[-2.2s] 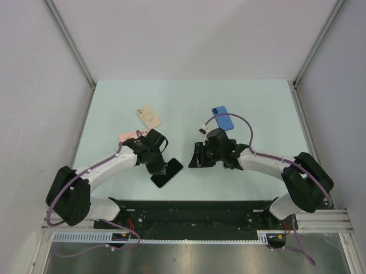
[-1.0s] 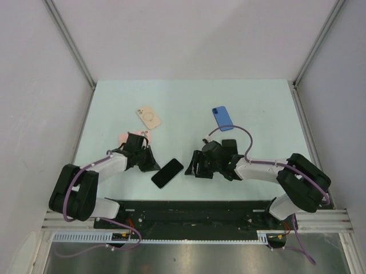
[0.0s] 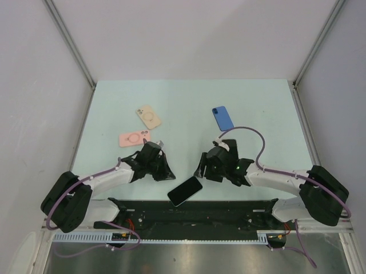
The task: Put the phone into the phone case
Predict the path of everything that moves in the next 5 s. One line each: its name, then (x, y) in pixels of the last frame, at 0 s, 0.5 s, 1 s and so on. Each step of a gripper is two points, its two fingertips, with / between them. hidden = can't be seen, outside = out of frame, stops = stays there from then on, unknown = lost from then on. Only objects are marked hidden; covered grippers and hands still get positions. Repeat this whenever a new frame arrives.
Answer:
black phone: (185, 191) (185, 191) (185, 191) (186, 190) (186, 190) (186, 190) (186, 190) (193, 175) (195, 170) stops
robot's left gripper: (175, 177)/(175, 177) (171, 178)/(171, 178) (172, 183)/(172, 183) (177, 182)/(177, 182) (177, 177)/(177, 177) (173, 185)/(173, 185) (178, 186)/(178, 186) (185, 180)/(185, 180) (184, 171)/(184, 171) (184, 171)/(184, 171) (187, 172)/(187, 172)
robot's right gripper: (195, 174)/(206, 177) (193, 188)/(204, 192) (192, 186)/(202, 192) (189, 170)/(198, 175) (197, 164)/(207, 168) (191, 187)/(201, 189) (186, 187)/(195, 189) (191, 166)/(198, 169) (195, 163)/(203, 164) (192, 166)/(200, 167) (189, 166)/(194, 169)

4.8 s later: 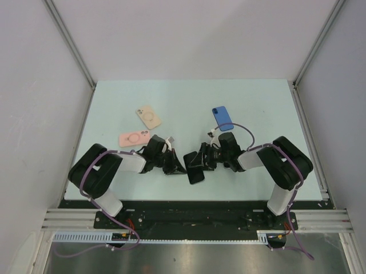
black phone: (194, 168) (197, 168) (199, 165) (202, 163) (204, 164) (205, 163) (206, 163) (208, 164) (207, 166) (201, 169) (193, 170)
pink phone case: (134, 138) (134, 138) (134, 138) (134, 138) (139, 143) (150, 155) (153, 157) (154, 156) (174, 159) (186, 164) (180, 165)
robot's left gripper: (186, 172)/(186, 172) (183, 172)/(183, 172) (132, 134)/(145, 127) (115, 125)/(128, 119) (125, 130)/(136, 126) (140, 152)/(152, 149) (144, 158)/(161, 160) (149, 158)/(158, 160) (172, 159)/(182, 159) (182, 170)/(190, 168) (178, 171)/(189, 167)
robot's right gripper: (189, 166)/(194, 168) (196, 169)/(196, 169) (199, 166)/(199, 166) (202, 165)/(202, 165) (204, 165)/(204, 165) (204, 164)/(205, 164) (206, 164)/(206, 164) (208, 166)/(208, 166) (208, 166)/(208, 166) (200, 171)/(200, 171) (193, 170)/(193, 170)

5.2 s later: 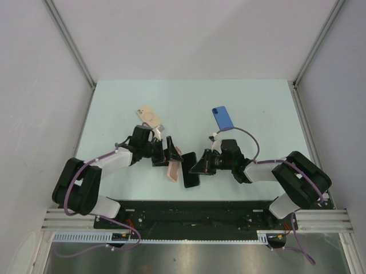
black phone: (190, 170) (184, 167) (183, 159) (184, 156) (184, 161) (183, 164) (181, 164) (182, 164) (184, 165) (186, 166) (187, 166)
pink phone case: (174, 164) (166, 164) (169, 164) (178, 166) (180, 166) (181, 166) (182, 166) (183, 165) (184, 166) (186, 166) (187, 167)
robot's left gripper: (170, 164)/(182, 160) (153, 159)/(165, 155) (164, 164)/(167, 163) (167, 164)/(170, 162) (165, 165)/(165, 165) (170, 162)/(170, 162) (172, 162)/(172, 162) (173, 163)/(173, 163) (174, 163)/(174, 163) (176, 172)/(178, 172) (176, 175)/(180, 174)
robot's right gripper: (190, 171)/(190, 171) (182, 167)/(182, 167) (186, 162)/(186, 162) (187, 160)/(187, 160) (185, 164)/(185, 164) (182, 166)/(183, 166) (181, 166)/(182, 166) (181, 166)/(182, 166) (182, 166)/(182, 166) (179, 167)/(183, 168) (184, 163)/(189, 164)

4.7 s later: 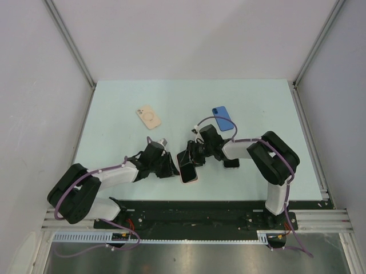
robot's left gripper: (175, 174)/(179, 173) (176, 175)/(180, 173) (179, 168)/(185, 167) (182, 167)/(187, 165) (182, 167)/(186, 166) (181, 166)/(184, 165) (181, 166)/(182, 166) stops
robot's right gripper: (181, 165)/(185, 166) (187, 162)/(193, 163) (195, 161)/(199, 162) (197, 162)/(197, 162) (196, 162)/(197, 162) (194, 161)/(200, 162) (190, 161)/(197, 162) (188, 162)/(193, 165) stops

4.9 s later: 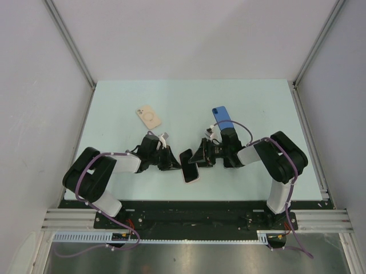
black phone: (189, 166) (188, 166) (189, 166) (189, 159) (189, 151) (185, 154) (185, 158) (186, 163) (186, 163) (183, 161) (180, 153)
pink phone case: (189, 166) (189, 166) (189, 166) (189, 160) (189, 152) (185, 154) (185, 158) (186, 163) (186, 163) (183, 161) (180, 154)
robot's left gripper: (180, 167)/(181, 167) (180, 167)/(181, 167) (180, 167)/(181, 167) (179, 167)/(183, 166) (174, 164)/(184, 163) (180, 160)/(185, 160) (185, 163)/(185, 163) (185, 169)/(185, 170) (185, 169)/(185, 169) (182, 167)/(183, 167) (179, 158)/(179, 158)
robot's right gripper: (189, 161)/(193, 165) (191, 162)/(193, 163) (192, 163)/(194, 164) (194, 164)/(194, 164) (196, 153)/(196, 153) (192, 153)/(192, 153) (192, 153)/(193, 155) (191, 147)/(193, 147) (193, 146)/(193, 146) (190, 149)/(194, 149) (189, 162)/(192, 163)

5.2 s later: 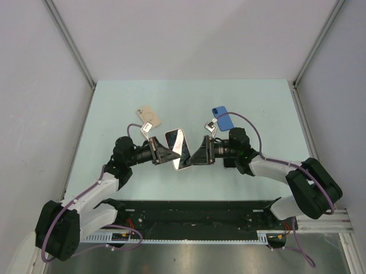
black phone: (178, 149) (178, 150) (183, 151) (200, 151) (204, 156) stops
pink phone case: (178, 150) (178, 150) (183, 151) (200, 151) (204, 157) stops
robot's left gripper: (179, 155)/(180, 155) (178, 155)/(179, 155) (169, 155)/(177, 154) (153, 157)/(166, 152) (140, 150)/(155, 143) (140, 127)/(151, 121) (140, 123)/(155, 116) (143, 121)/(155, 116) (145, 131)/(158, 126) (144, 126)/(159, 119) (145, 125)/(159, 118)
robot's right gripper: (187, 162)/(189, 163) (188, 162)/(188, 162) (193, 161)/(193, 161) (207, 161)/(207, 161) (211, 166)/(211, 166) (211, 164)/(217, 168) (213, 159)/(223, 163) (214, 158)/(225, 161) (210, 159)/(221, 162) (210, 161)/(221, 163) (212, 162)/(224, 164)

